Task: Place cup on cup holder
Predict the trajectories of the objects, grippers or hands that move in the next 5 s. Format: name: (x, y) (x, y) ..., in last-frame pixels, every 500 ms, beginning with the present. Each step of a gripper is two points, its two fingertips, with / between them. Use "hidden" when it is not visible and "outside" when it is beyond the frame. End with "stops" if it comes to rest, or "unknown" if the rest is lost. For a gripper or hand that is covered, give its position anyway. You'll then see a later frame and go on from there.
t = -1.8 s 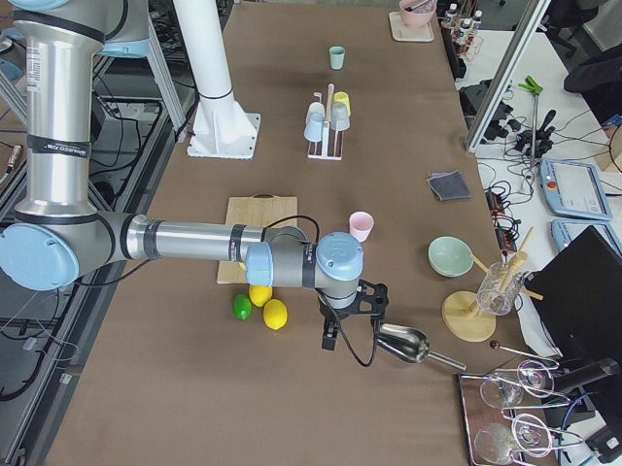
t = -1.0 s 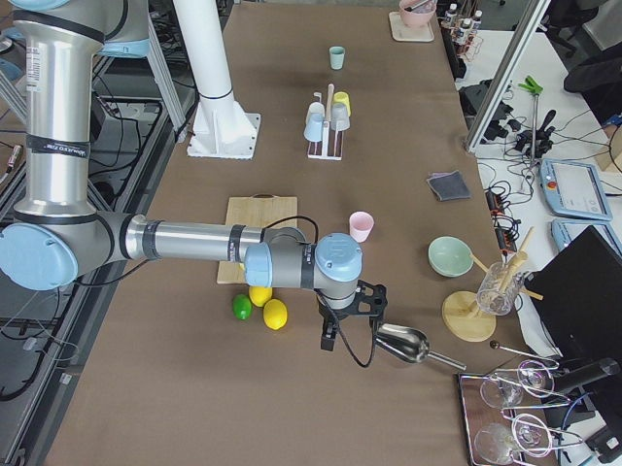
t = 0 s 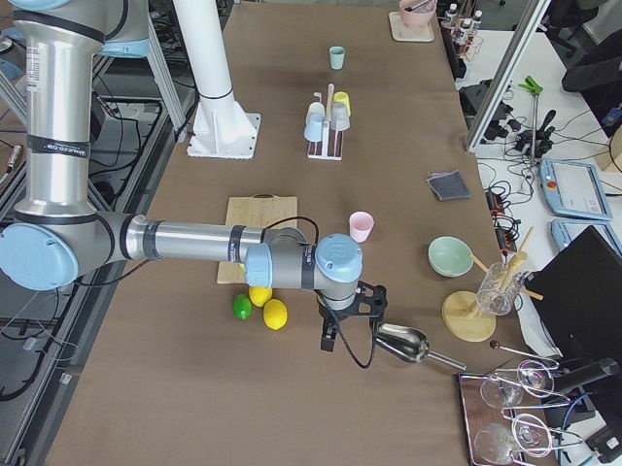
robot's left gripper: outside outside outside outside outside/(351, 6) (362, 10)/(360, 20) (362, 21)/(358, 32) (360, 28)/(357, 39) (360, 38)/(353, 48) (355, 49)/(347, 57) (355, 50)/(345, 57)
robot's right gripper: (336, 308)/(330, 342) (336, 309)/(330, 343) (335, 309)/(329, 344) (338, 307)/(332, 341) (360, 279)/(359, 312) (384, 238)/(390, 264) (400, 216)/(407, 240) (399, 201)/(405, 224) (394, 198)/(401, 219) (389, 207)/(398, 228) (378, 213)/(384, 235)

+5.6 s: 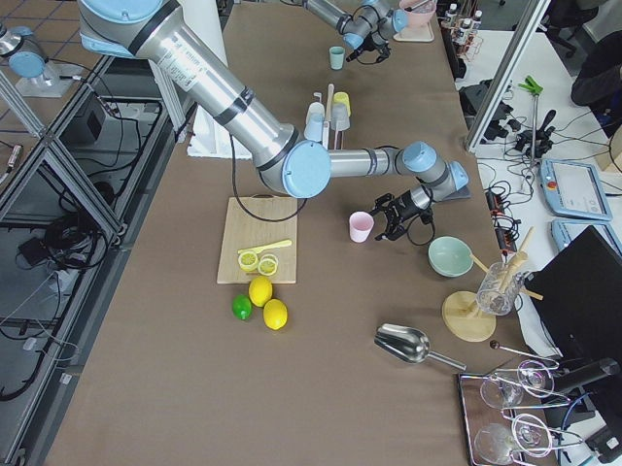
pink cup: (361, 227) (361, 227) (361, 227) (361, 227) (361, 227) (361, 227) (361, 227) (361, 227) (361, 227) (364, 224) (375, 211)
robot's left gripper: (356, 52)/(346, 59) (352, 54)/(343, 61) (348, 57)/(339, 64) (346, 54)/(336, 62) (345, 54)/(335, 61) (344, 55)/(334, 62) stops
robot's right gripper: (368, 216)/(375, 238) (365, 216)/(372, 238) (362, 216)/(370, 237) (361, 220)/(370, 241) (359, 222)/(368, 243) (357, 224)/(366, 245) (356, 224)/(364, 245) (354, 223)/(362, 244) (354, 222)/(362, 242) (355, 223)/(362, 238) (364, 209)/(372, 224)

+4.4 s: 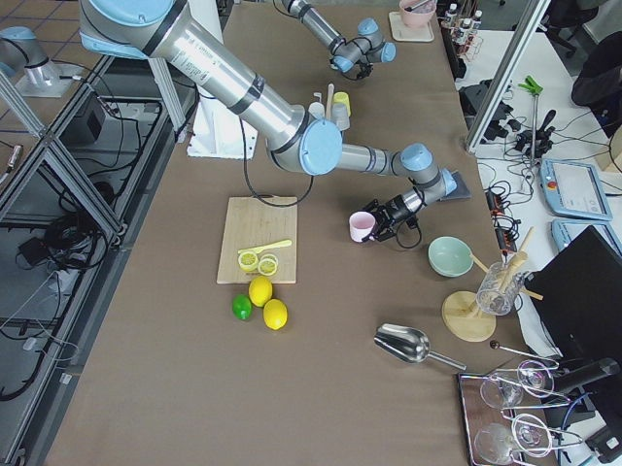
pink cup: (362, 227) (372, 214) (383, 202) (392, 191) (397, 185) (401, 179) (403, 167) (401, 151) (395, 142) (382, 125) (372, 113)
mint green cup: (336, 57) (336, 57) (336, 57) (338, 56) (344, 52) (351, 48) (355, 46) (357, 47) (352, 56) (342, 58) (329, 63)
robot's left gripper: (341, 52)/(330, 60) (341, 52)/(330, 59) (340, 52)/(329, 59) (339, 52)/(329, 59) (341, 51)/(333, 56) (352, 44)/(343, 51) (358, 41)/(349, 48) (361, 46)/(352, 53) (358, 55)/(347, 61) (348, 59)/(336, 65) (338, 61)/(328, 68)
robot's right gripper: (355, 224)/(361, 239) (360, 214)/(368, 228) (374, 200)/(383, 215) (384, 189)/(395, 204) (386, 184)/(398, 199) (395, 181)/(409, 194) (404, 165)/(418, 176) (403, 139)/(417, 150) (393, 128)/(407, 141) (381, 118)/(394, 130) (376, 100)/(390, 113)

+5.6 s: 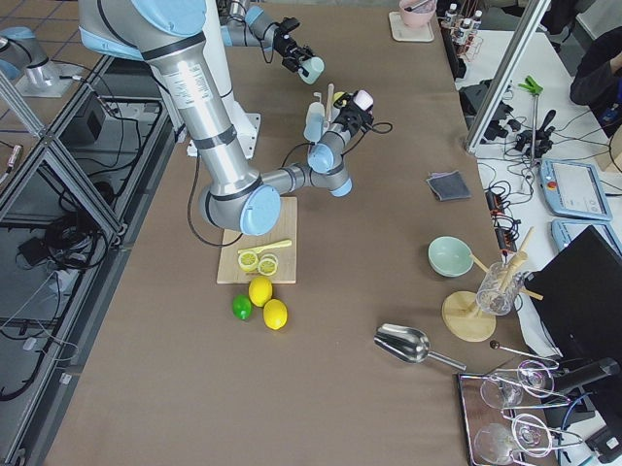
pink cup: (361, 103) (365, 105) (369, 108) (368, 104) (365, 102) (360, 103) (354, 104) (352, 105) (350, 107) stops
mint green cup: (312, 70) (315, 70) (318, 71) (322, 76) (325, 81) (323, 86) (320, 91) (319, 95) (319, 98) stops
robot's left gripper: (319, 68)/(309, 75) (317, 71)/(308, 78) (326, 69)/(317, 76) (331, 73)/(323, 81) (332, 80)/(324, 88) (331, 83)/(324, 91) (331, 85)/(323, 92) (331, 82)/(320, 92) (338, 63)/(325, 73) (358, 52)/(345, 63) (383, 38)/(370, 48)
robot's right gripper: (358, 92)/(371, 104) (361, 92)/(375, 103) (366, 98)/(380, 109) (371, 97)/(385, 107) (360, 93)/(374, 102) (351, 92)/(366, 100) (349, 94)/(364, 102) (347, 95)/(362, 103) (344, 96)/(359, 105) stops

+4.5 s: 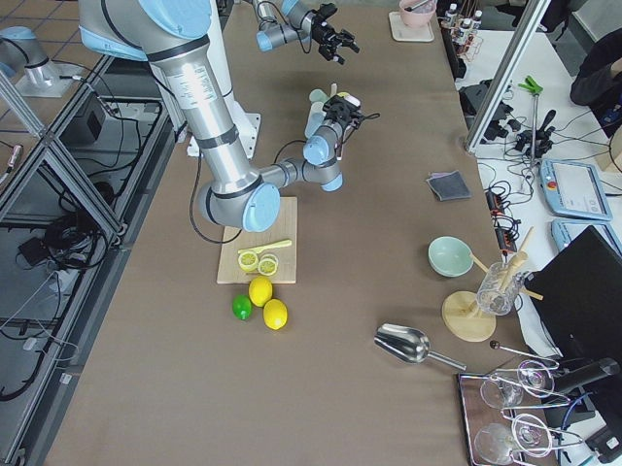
pink cup: (349, 109) (348, 109) (348, 110) (347, 111) (343, 121) (342, 125) stops
robot's left gripper: (359, 52)/(345, 63) (383, 38)/(371, 48) (380, 8)/(375, 18) outside outside outside outside outside outside outside outside
robot's right gripper: (344, 98)/(359, 106) (344, 99)/(359, 107) (342, 99)/(357, 108) (342, 99)/(357, 108) (341, 99)/(356, 108) (338, 99)/(359, 110) (359, 97)/(380, 109) (398, 111)/(416, 127) (412, 148)/(424, 164) (387, 189)/(397, 207) (370, 227)/(380, 247)

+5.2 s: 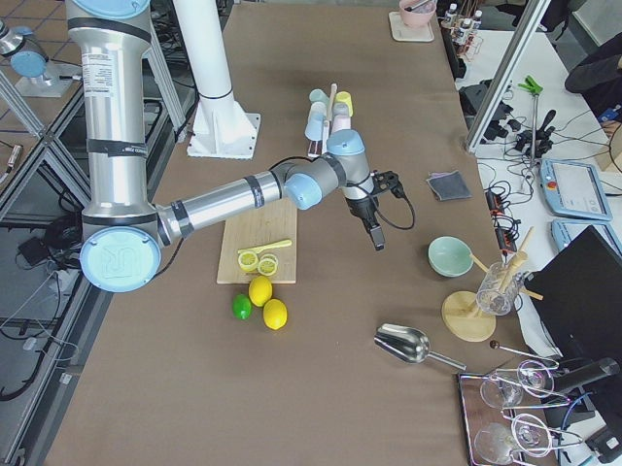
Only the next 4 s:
robot's right gripper: (364, 243)/(376, 264) (347, 282)/(347, 312) (329, 300)/(323, 333) stops

